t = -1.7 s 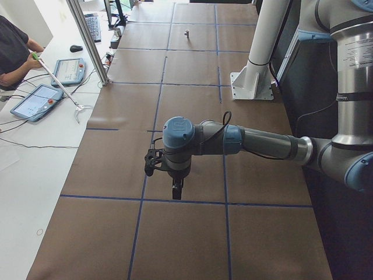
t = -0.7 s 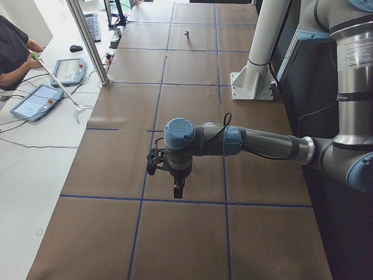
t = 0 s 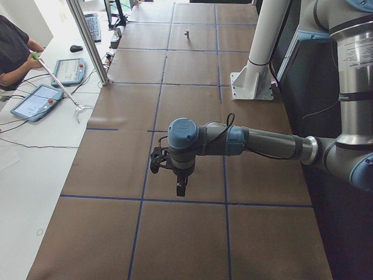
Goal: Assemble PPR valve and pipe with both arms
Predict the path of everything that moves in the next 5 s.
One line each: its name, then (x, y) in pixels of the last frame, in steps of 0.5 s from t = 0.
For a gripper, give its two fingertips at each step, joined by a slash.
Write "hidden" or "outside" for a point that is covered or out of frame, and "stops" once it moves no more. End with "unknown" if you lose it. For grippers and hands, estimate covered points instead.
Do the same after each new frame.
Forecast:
white and brass PPR valve: hidden hidden (182, 155) (182, 155) (182, 155) (182, 155) (181, 151) (178, 141) (175, 131) (176, 114) (178, 95)
robot's left gripper: (182, 192)/(185, 171) (183, 182)/(187, 162) (181, 163)/(185, 146) (181, 155)/(185, 140) (182, 156)/(185, 142) (180, 156)/(184, 142) (179, 157)/(183, 145) (180, 155)/(182, 149) (175, 140)/(177, 134) (179, 101)/(179, 96) (180, 79)/(181, 75)

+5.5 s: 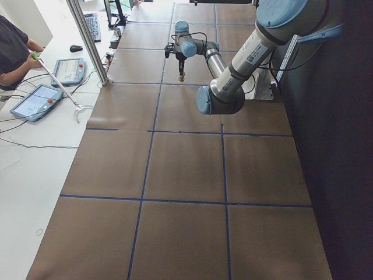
robot's left gripper: (182, 75)/(182, 71) (183, 76)/(183, 73) (183, 77)/(183, 73) (183, 77)/(183, 74) (183, 79)/(183, 72) (182, 77)/(183, 69) (185, 75)/(186, 65) stops
robot's right gripper: (196, 5)/(194, 2) (196, 5)/(194, 2) (196, 5)/(194, 2) (196, 6)/(195, 2) (196, 6)/(195, 3) (196, 6)/(195, 3) (194, 12)/(193, 9) (192, 21)/(192, 18) (190, 29)/(190, 25) (189, 33)/(188, 29) (189, 34)/(188, 31)

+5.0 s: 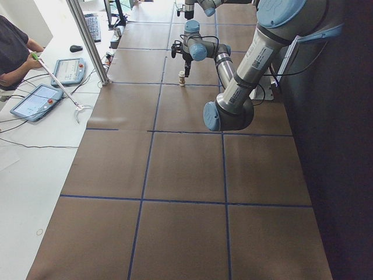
robot's left gripper: (187, 77)/(188, 67) (187, 77)/(188, 67) (188, 77)/(189, 66) (190, 78)/(191, 67) (190, 81)/(192, 70) (192, 87)/(193, 76) stops
robot's right gripper: (189, 34)/(188, 31) (188, 35)/(188, 33) (186, 34)/(186, 33) (185, 43)/(186, 43) (189, 59)/(190, 58) (187, 66)/(188, 64) (183, 69)/(185, 68) stops

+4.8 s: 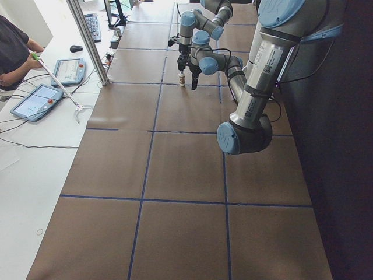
robot's left gripper: (193, 89)/(194, 78) (193, 89)/(194, 78) (194, 88)/(195, 76) (193, 92)/(194, 80) (191, 104)/(194, 92) (186, 119)/(191, 106) (180, 139)/(188, 125) (178, 176)/(185, 157) (188, 189)/(192, 168) (186, 191)/(191, 170) (190, 192)/(193, 171)
robot's right gripper: (182, 70)/(183, 68) (181, 71)/(184, 68) (181, 65)/(187, 60) (191, 45)/(194, 40) (193, 28)/(194, 23) (194, 14)/(193, 10) (194, 4)/(192, 1) outside stops

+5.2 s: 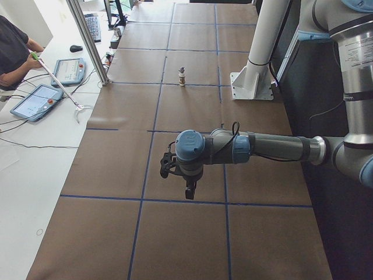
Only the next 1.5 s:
robot's left gripper: (192, 194)/(196, 173) (201, 192)/(204, 171) (201, 193)/(204, 171) (202, 197)/(204, 175)

